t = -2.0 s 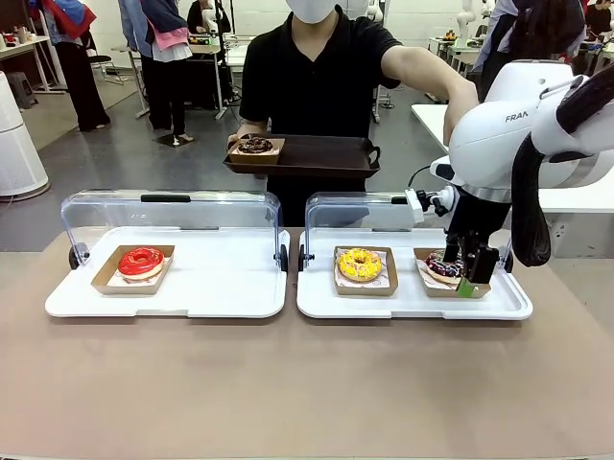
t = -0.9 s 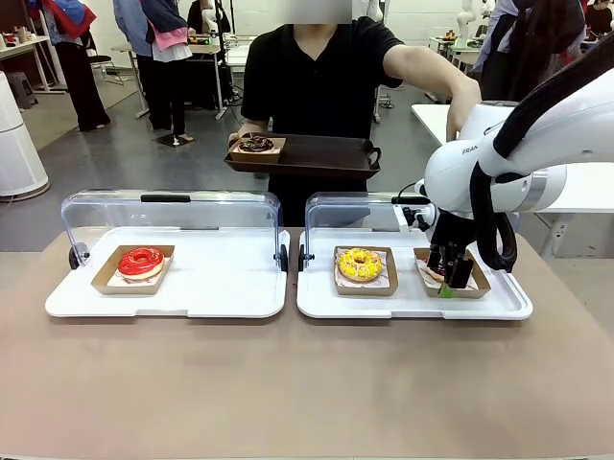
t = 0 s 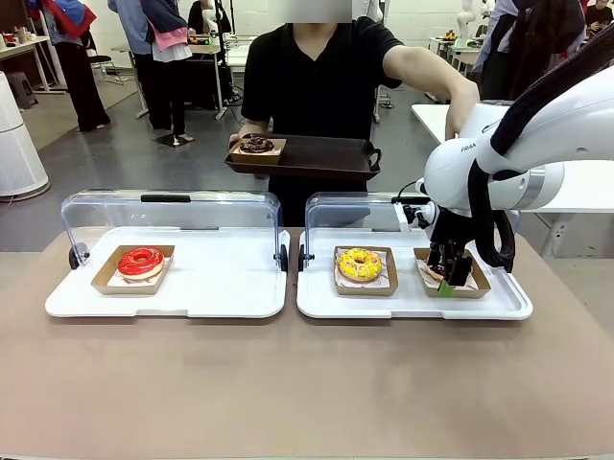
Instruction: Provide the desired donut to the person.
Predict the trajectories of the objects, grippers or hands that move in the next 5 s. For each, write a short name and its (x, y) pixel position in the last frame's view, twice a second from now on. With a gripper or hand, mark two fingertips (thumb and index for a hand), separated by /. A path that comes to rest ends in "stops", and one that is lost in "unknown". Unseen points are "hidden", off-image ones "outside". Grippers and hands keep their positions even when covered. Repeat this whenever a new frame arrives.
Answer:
boxed chocolate donut with colorful sprinkles: (451, 271) (451, 271) (451, 271) (451, 271) (450, 271) (445, 268) (450, 264) (460, 258) (474, 204) (475, 179) (475, 181)
boxed chocolate donut with pale sprinkles: (257, 150) (258, 150) (258, 150) (259, 151) (259, 151) (257, 151) (258, 151) (258, 151) (258, 150) (254, 148) (243, 150)
black robot gripper with one green fingertip: (444, 294)/(432, 269) (441, 295)/(429, 270) (440, 304)/(429, 276) (438, 300)/(430, 282) (436, 296)/(431, 287) (433, 292)/(430, 285) (438, 285)/(435, 278) (447, 275)/(444, 267) (458, 218)/(456, 211) (458, 191)/(455, 184) (458, 193)/(455, 186)
human hand on the left: (231, 141)/(239, 154) (232, 142)/(240, 154) (232, 142)/(240, 154) (233, 142)/(240, 155) (233, 142)/(240, 155) (231, 142)/(238, 155) (230, 142)/(237, 155) (229, 143)/(235, 155) (230, 138)/(227, 157) (228, 135)/(221, 155) (217, 134)/(207, 156)
human hand on the right: (447, 139)/(458, 158) (449, 141)/(459, 159) (449, 145)/(460, 161) (452, 144)/(464, 158) (447, 137)/(461, 150) (414, 123)/(427, 138) (387, 148)/(396, 166) (371, 149)/(383, 166) (372, 146)/(384, 162) stops

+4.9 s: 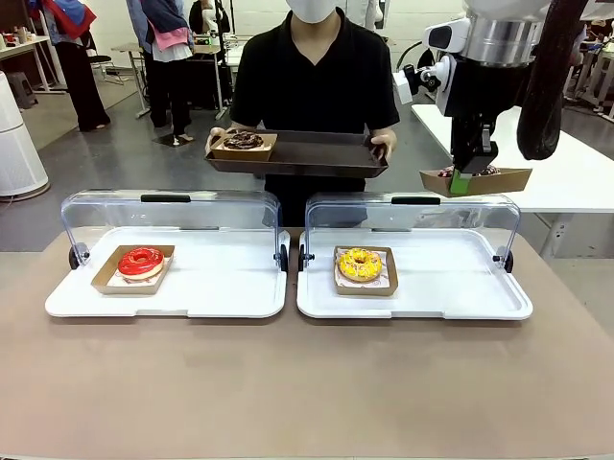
boxed chocolate donut with colorful sprinkles: (475, 181) (475, 181) (475, 181) (455, 159) (402, 145) (356, 145) (348, 156) (341, 165) (339, 167) (337, 168) (333, 167)
boxed chocolate donut with pale sprinkles: (245, 147) (237, 163) (234, 170) (235, 170) (236, 169) (236, 167) (236, 166) (236, 165) (235, 166) (232, 167) (229, 167)
dark brown serving tray: (296, 153) (294, 168) (294, 174) (295, 175) (296, 174) (297, 173) (297, 171) (295, 171) (294, 172) (292, 172) (288, 172)
black robot gripper with one green fingertip: (458, 193)/(455, 186) (458, 193)/(455, 186) (458, 193)/(455, 186) (436, 171)/(435, 164) (383, 154)/(383, 148) (336, 154)/(337, 148) (326, 166)/(327, 161) (319, 174)/(321, 167) (319, 176)/(322, 164) (346, 177)/(346, 162) (413, 179)/(404, 159)
human hand on the left: (219, 132)/(209, 153) (211, 143)/(201, 165) (207, 148)/(197, 170) (208, 149)/(197, 170) (209, 148)/(199, 170) (210, 146)/(200, 168) (210, 145)/(200, 167) (209, 144)/(199, 166) (207, 146)/(198, 167) (204, 147)/(195, 168) (199, 149)/(191, 169)
human hand on the right: (372, 141)/(386, 158) (378, 153)/(388, 174) (381, 158)/(389, 180) (381, 159)/(389, 181) (383, 158)/(390, 180) (385, 156)/(390, 179) (385, 155)/(389, 178) (384, 154)/(388, 177) (383, 155)/(387, 178) (381, 155)/(385, 178) (378, 154)/(380, 176)

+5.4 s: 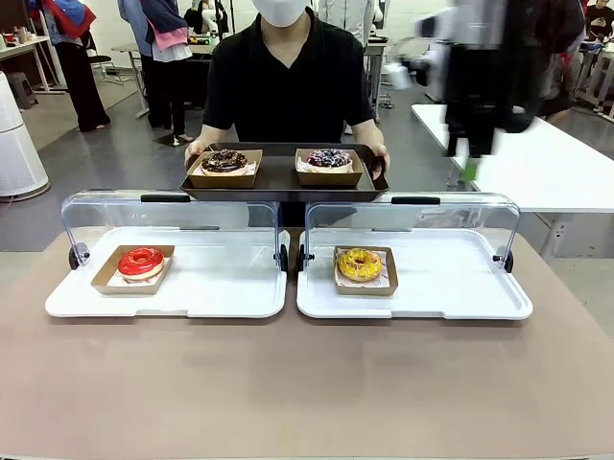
boxed chocolate donut with colorful sprinkles: (329, 167) (342, 156) (376, 145) (411, 133) (433, 125) (454, 128) (475, 135) (497, 141) (505, 147) (510, 151) (510, 151)
boxed chocolate donut with pale sprinkles: (225, 168) (245, 155) (298, 150) (362, 146) (420, 145) (468, 150) (502, 156) (528, 162) (537, 169) (542, 173) (542, 173)
dark brown serving tray: (285, 172) (304, 161) (346, 154) (394, 145) (426, 138) (460, 142) (487, 148) (510, 152) (519, 159) (524, 163) (524, 163)
black robot gripper with one green fingertip: (466, 180)/(450, 157) (534, 223)/(511, 196) (545, 234)/(521, 204) (543, 235)/(520, 205) (541, 235)/(519, 206) (555, 207)/(517, 185) (583, 184)/(547, 164) outside outside outside outside
human hand on the left: (195, 150)/(188, 170) (212, 142)/(209, 165) (264, 144)/(272, 164) (333, 144)/(343, 160) (399, 146)/(404, 159) (457, 153)/(460, 164) (497, 161)/(501, 170) (529, 172)/(531, 181) (538, 178)/(543, 188) (542, 182)/(549, 192) (541, 182)/(546, 193)
human hand on the right: (375, 153)/(376, 175) (379, 145)/(385, 165) (396, 133)/(408, 146) (410, 120)/(425, 128) (412, 112)/(431, 116) (414, 115)/(440, 114) (432, 122)/(455, 122) (457, 128)/(477, 128) (465, 135)/(486, 136) (470, 139)/(491, 140) (470, 139)/(491, 140)

